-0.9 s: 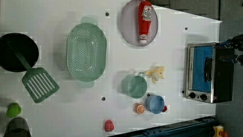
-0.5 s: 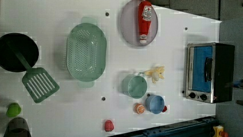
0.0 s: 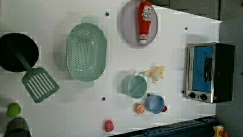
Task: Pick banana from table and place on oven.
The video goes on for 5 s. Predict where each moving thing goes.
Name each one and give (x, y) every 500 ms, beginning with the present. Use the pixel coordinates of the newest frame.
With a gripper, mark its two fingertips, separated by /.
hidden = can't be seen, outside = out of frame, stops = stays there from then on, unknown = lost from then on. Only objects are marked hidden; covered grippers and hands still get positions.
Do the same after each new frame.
peeled toy banana: (155, 74) (155, 74) (155, 74) (155, 76) (158, 77) (163, 75) (187, 76) (222, 70) (238, 72) (232, 80) (226, 75)
black robot gripper: outside outside (160, 68)/(169, 80) (154, 70)/(162, 82) (155, 72)/(162, 79) (162, 70)/(168, 76) (183, 70)/(190, 76) outside outside (231, 74)/(239, 81) (230, 68)/(239, 78)

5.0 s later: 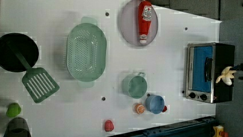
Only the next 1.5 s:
black robot gripper: (230, 68)/(238, 78) (233, 67)/(242, 77) (238, 59)/(242, 65) (222, 59)/(232, 61)

